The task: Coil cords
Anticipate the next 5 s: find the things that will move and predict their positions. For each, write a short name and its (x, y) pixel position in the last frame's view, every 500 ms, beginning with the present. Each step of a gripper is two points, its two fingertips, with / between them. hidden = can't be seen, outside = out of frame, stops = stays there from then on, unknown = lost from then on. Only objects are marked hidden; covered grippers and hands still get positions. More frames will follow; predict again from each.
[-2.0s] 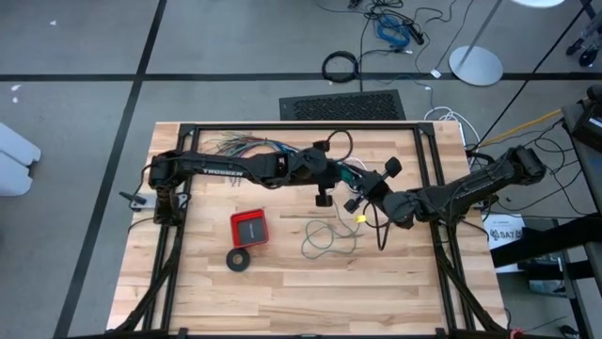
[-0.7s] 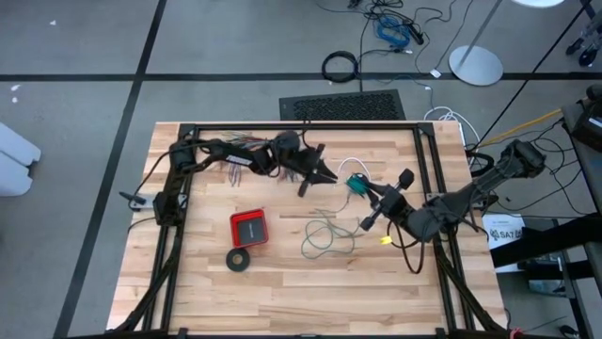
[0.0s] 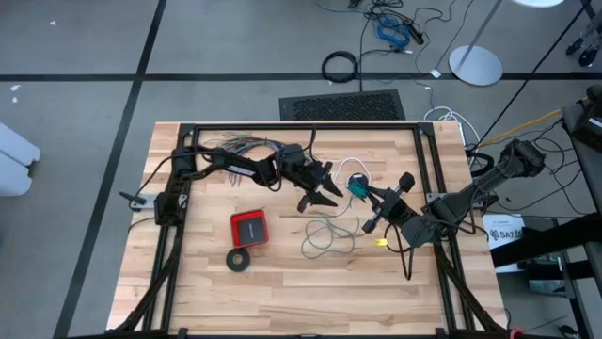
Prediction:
green wire spool: (357, 188) (357, 188) (357, 188) (356, 191) (355, 200) (357, 208) (364, 201) (367, 191) (368, 187) (370, 183) (368, 179)
robot's left gripper: (343, 196)/(337, 206) (345, 213)/(339, 223) (345, 212)/(341, 221) (342, 213)/(341, 217) (341, 205)/(341, 205) (335, 190)/(335, 190) (339, 180)/(339, 180) (346, 183)/(346, 183) (341, 169)/(341, 169) (340, 175)/(340, 175) (346, 187)/(346, 187)
robot's right gripper: (362, 184)/(362, 184) (362, 184)/(362, 184) (362, 184)/(362, 184) (361, 186)/(361, 186) (355, 195)/(355, 195) (361, 202)/(361, 202) (368, 200)/(368, 200) (373, 184)/(373, 184) (373, 187)/(373, 187) (378, 179)/(378, 179) (374, 177)/(374, 177)

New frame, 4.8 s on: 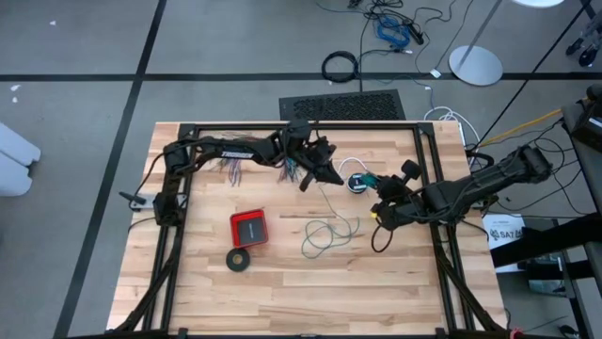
green wire spool: (371, 180) (365, 179) (359, 178) (355, 175) (356, 167) (362, 167) (369, 169) (373, 169) (378, 171) (380, 175) (382, 177)
robot's left gripper: (342, 182)/(342, 182) (350, 184)/(350, 184) (351, 184)/(351, 184) (354, 198)/(353, 198) (360, 191)/(359, 194) (366, 191)/(365, 197) (369, 193)/(368, 200) (373, 195)/(372, 201) (373, 194)/(372, 201) (370, 199)/(368, 206) (365, 205)/(361, 211)
robot's right gripper: (378, 177)/(378, 177) (367, 180)/(367, 180) (360, 184)/(360, 184) (361, 170)/(361, 170) (362, 163)/(362, 163) (367, 163)/(367, 163) (372, 165)/(372, 165) (373, 166)/(373, 166) (376, 168)/(376, 168) (375, 173)/(375, 173) (381, 172)/(381, 172)

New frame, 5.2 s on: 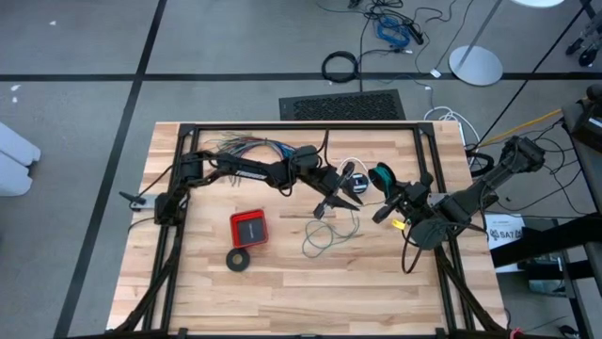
green wire spool: (382, 177) (382, 179) (379, 182) (375, 185) (368, 186) (373, 178) (369, 173) (365, 169) (366, 164) (368, 164) (372, 166)
robot's left gripper: (363, 204)/(359, 210) (362, 203)/(360, 205) (360, 195)/(360, 195) (360, 169)/(360, 169) (358, 170)/(358, 170) (355, 169)/(355, 169) (359, 171)/(359, 171) (361, 175)/(361, 175) (366, 180)/(365, 181) (367, 187)/(366, 189) (370, 192)/(367, 198)
robot's right gripper: (380, 174)/(380, 174) (380, 176)/(380, 176) (375, 180)/(375, 180) (373, 182)/(373, 182) (370, 184)/(370, 184) (378, 176)/(378, 176) (378, 168)/(378, 168) (373, 164)/(373, 164) (374, 160)/(374, 160) (373, 162)/(373, 162) (373, 165)/(373, 165)

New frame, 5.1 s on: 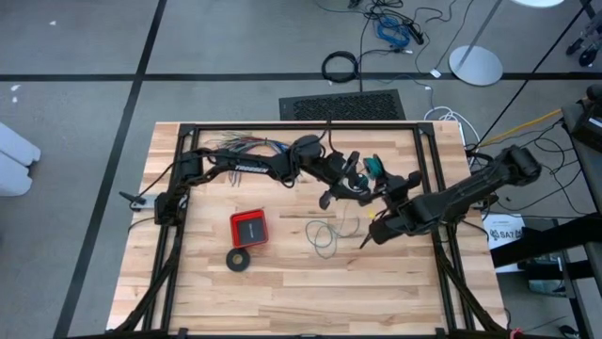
green wire spool: (373, 167) (380, 164) (384, 164) (387, 163) (387, 163) (386, 163) (386, 164) stops
robot's left gripper: (370, 191)/(365, 199) (371, 193)/(364, 203) (369, 189)/(363, 199) (369, 191)/(364, 200) (372, 195)/(368, 205) (371, 199)/(369, 203) (370, 201)/(370, 201) (372, 199)/(372, 199) (376, 203)/(376, 203) (383, 199)/(383, 199) (385, 200)/(385, 200)
robot's right gripper: (375, 164)/(375, 164) (381, 161)/(381, 161) (384, 161)/(384, 161) (387, 160)/(387, 160) (387, 160)/(387, 160) (387, 161)/(387, 161) (387, 161)/(387, 161) (384, 161)/(384, 161) (384, 162)/(384, 162) (381, 163)/(381, 163) (378, 162)/(378, 162)

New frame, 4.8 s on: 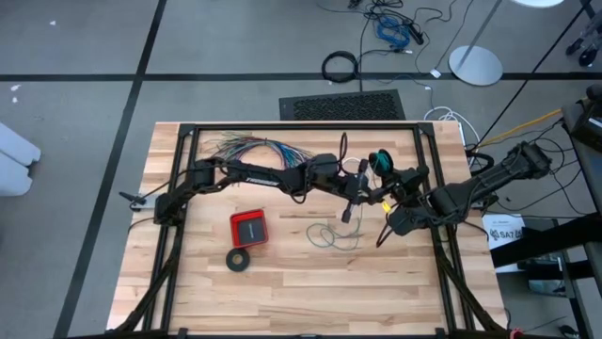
green wire spool: (381, 163) (382, 163) (383, 162) (385, 159) (386, 154) (385, 151) (381, 155) (376, 166) (372, 179) (376, 190) (379, 199)
robot's left gripper: (385, 201)/(385, 201) (385, 197)/(385, 197) (387, 196)/(387, 196) (388, 201)/(388, 201) (388, 203)/(388, 203) (388, 203)/(388, 203) (382, 192)/(382, 192) (376, 202)/(376, 202) (373, 198)/(373, 198) (369, 197)/(369, 197) (364, 190)/(364, 190)
robot's right gripper: (379, 162)/(379, 162) (379, 162)/(379, 162) (380, 161)/(380, 161) (382, 159)/(382, 159) (384, 153)/(384, 153) (382, 150)/(382, 150) (377, 154)/(377, 154) (374, 163)/(374, 163) (367, 179)/(367, 179) (377, 191)/(377, 191) (382, 200)/(382, 200)

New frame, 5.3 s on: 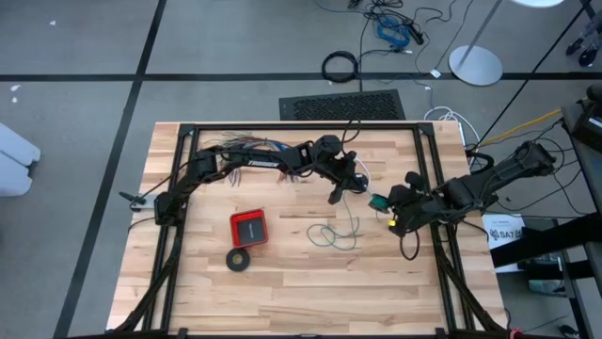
green wire spool: (380, 203) (379, 190) (378, 179) (382, 165) (386, 162) (390, 160) (394, 160) (399, 161) (404, 163) (403, 169) (397, 176)
loose green wire: (339, 227) (339, 226) (339, 224) (340, 222) (342, 221) (343, 220) (345, 219) (348, 218) (350, 217) stops
robot's left gripper: (365, 188)/(365, 188) (370, 188)/(370, 188) (373, 183)/(373, 184) (374, 188)/(373, 191) (374, 193)/(371, 200) (375, 194)/(371, 201) (373, 181)/(370, 189) (374, 184)/(371, 192) (374, 196)/(370, 203) (371, 162)/(368, 170) (375, 170)/(372, 179)
robot's right gripper: (384, 203)/(384, 203) (389, 189)/(389, 189) (388, 174)/(388, 174) (388, 162)/(388, 162) (388, 160)/(388, 160) (393, 155)/(393, 155) (401, 153)/(401, 153) (406, 153)/(406, 153) (406, 154)/(406, 154) (402, 161)/(402, 161) (397, 169)/(397, 169)

